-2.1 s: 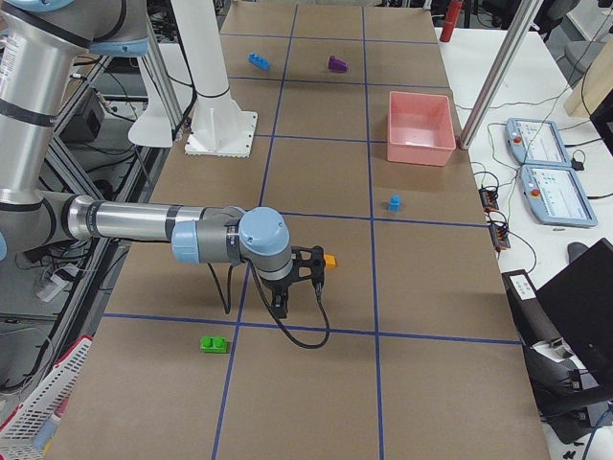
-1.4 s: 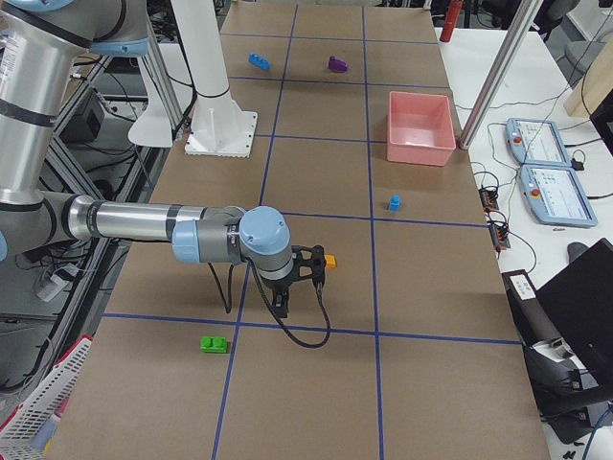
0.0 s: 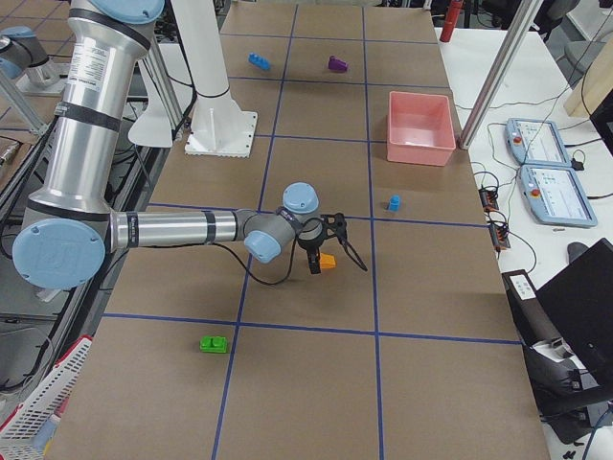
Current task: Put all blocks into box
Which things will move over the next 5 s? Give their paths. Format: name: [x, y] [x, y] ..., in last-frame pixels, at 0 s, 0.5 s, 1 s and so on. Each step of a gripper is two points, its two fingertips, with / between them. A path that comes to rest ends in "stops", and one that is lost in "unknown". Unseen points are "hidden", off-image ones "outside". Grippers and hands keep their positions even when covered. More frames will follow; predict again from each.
orange block: [327, 262] [327, 262] [330, 254] [342, 226] [354, 198] [372, 169] [398, 138] [421, 111] [418, 122] [416, 131] [413, 137]
robot's right gripper: [315, 244]/[317, 270] [320, 246]/[323, 270] [322, 253]/[325, 267] [324, 247]/[326, 256] [340, 205]/[342, 214] [369, 154]/[370, 162] [403, 105]/[403, 112] [421, 107]/[421, 113] [417, 119]/[417, 125] [415, 125]/[416, 130] [415, 122]/[417, 131]

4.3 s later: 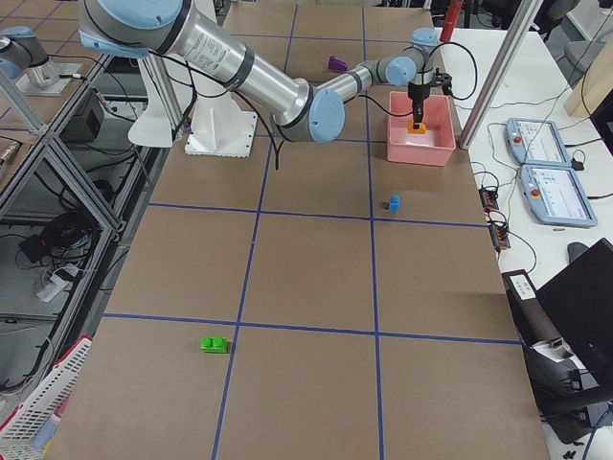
orange block: [417, 128] [414, 134] [412, 140] stops
purple block: [337, 64] [337, 64] [337, 64] hidden hidden hidden [337, 64] [337, 65] [338, 65] [347, 67] [370, 71]
robot's left gripper: outside outside outside outside [337, 0]/[330, 7] [338, 24]/[332, 32] [339, 49]/[333, 58] [338, 56]/[333, 65] [336, 60]/[334, 64] [339, 60]/[338, 64] [356, 64]/[355, 67]
robot's right gripper: [415, 123]/[416, 128] [415, 125]/[416, 131] [416, 113]/[420, 127] [413, 101]/[416, 117] [391, 113]/[394, 131] [362, 142]/[367, 161] [342, 169]/[349, 189] [336, 178]/[344, 199] stops

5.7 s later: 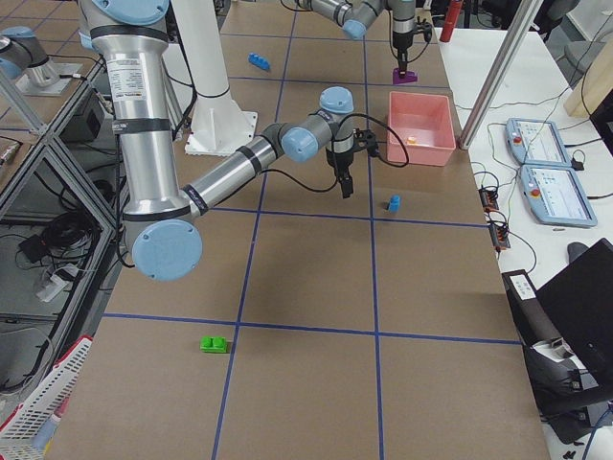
purple block: [404, 77] [414, 87] [420, 94] [414, 96] [408, 105] [402, 113] stops
robot's left gripper: [400, 74]/[401, 78] [419, 86]/[420, 91] [416, 91]/[416, 97] [410, 92]/[410, 98] [406, 92]/[405, 99] [404, 79]/[401, 90] [390, 60]/[384, 70] [376, 52]/[370, 61] stops
robot's right gripper: [338, 176]/[346, 196] [339, 175]/[347, 195] [339, 174]/[347, 194] [339, 174]/[347, 195] [339, 176]/[347, 196] [350, 178]/[358, 197] [375, 183]/[383, 201] [392, 195]/[398, 214] [394, 197]/[398, 215] [393, 196]/[397, 211] [397, 195]/[398, 202]

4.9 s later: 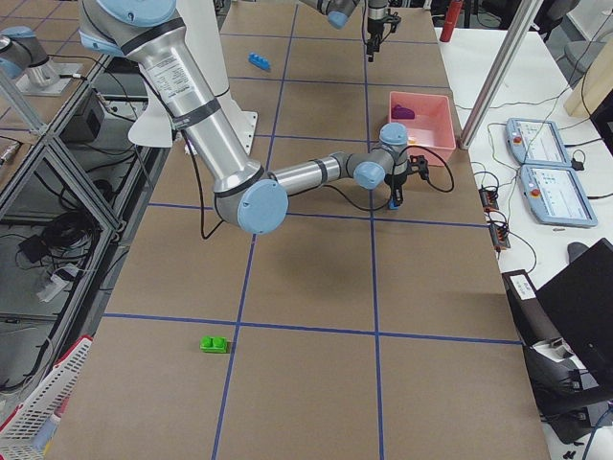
small blue block: [394, 201] [400, 172] [406, 144] [411, 121] [403, 135] [398, 143] stops
robot's left gripper: [376, 52]/[369, 61] [376, 52]/[369, 61] [375, 52]/[369, 62] [375, 52]/[370, 62] [375, 52]/[369, 62] [373, 51]/[368, 60] [353, 41]/[347, 50] [327, 42]/[319, 51] [301, 46]/[291, 54] [284, 47]/[272, 56] [271, 53]/[258, 60]
robot's right gripper: [395, 197]/[397, 206] [410, 173]/[411, 180] [420, 124]/[421, 131] [413, 115]/[413, 121] [410, 118]/[410, 125] [409, 111]/[408, 127] [395, 117]/[395, 134] [365, 136]/[366, 154] [328, 163]/[329, 183] [300, 191]/[301, 213] [291, 199]/[291, 222]

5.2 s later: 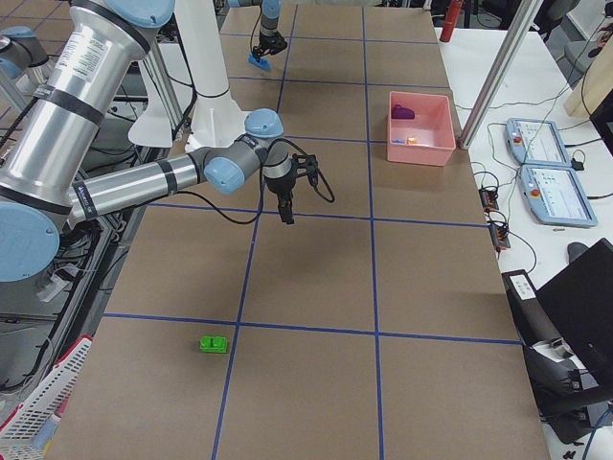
long blue block: [259, 61] [259, 61] [259, 60] [259, 58] [272, 59] [293, 62] [326, 65] [360, 69] [390, 84] [408, 98] [406, 108]
robot's left gripper: [269, 54]/[257, 61] [267, 56]/[255, 63] [265, 59]/[256, 64] [264, 59]/[259, 62] [273, 55]/[269, 58] [297, 57]/[295, 60] [326, 58]/[325, 61] [366, 62]/[366, 66] [404, 77]/[405, 81] [414, 90]/[416, 94] [415, 93]/[417, 97]
robot's right gripper: [290, 199]/[291, 222] [290, 199]/[291, 222] [291, 198]/[292, 222] [292, 196]/[293, 220] [294, 196]/[296, 219] [295, 197]/[297, 221] [297, 200]/[299, 224] [297, 209]/[301, 233] [294, 219]/[299, 244] [285, 236]/[291, 262] [279, 252]/[285, 278]

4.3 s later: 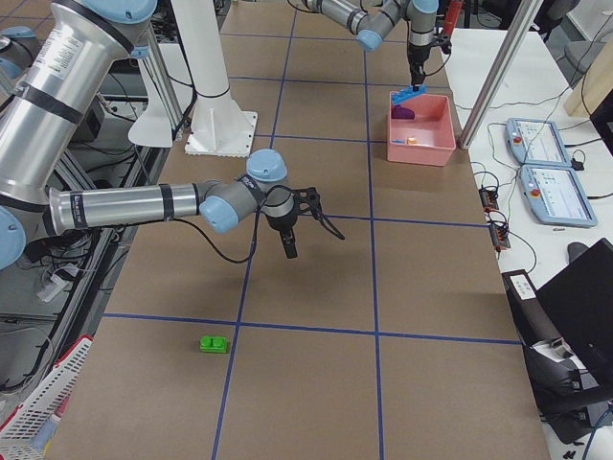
long blue block: [408, 94] [407, 104] [405, 114] stops
green block: [214, 344] [214, 344] [214, 344] [214, 344] [214, 344] [214, 344] [214, 344] [215, 342] [224, 330] [233, 317] [272, 276]
robot's left gripper: [412, 86]/[414, 91] [415, 93]/[417, 97] [414, 89]/[417, 98] [401, 74]/[401, 87] [375, 42]/[368, 52] [366, 22]/[356, 32] [362, 21]/[352, 30] [360, 20]/[350, 29] [361, 19]/[350, 29] [360, 10]/[351, 20] outside
robot's right gripper: [289, 230]/[294, 255] [281, 244]/[287, 270] [272, 260]/[277, 287] [248, 277]/[249, 306] [227, 306]/[226, 337] [223, 320]/[221, 352] [218, 322]/[217, 352] [214, 330]/[214, 359] [217, 337]/[217, 348] [232, 312]/[234, 323] [264, 274]/[266, 284]

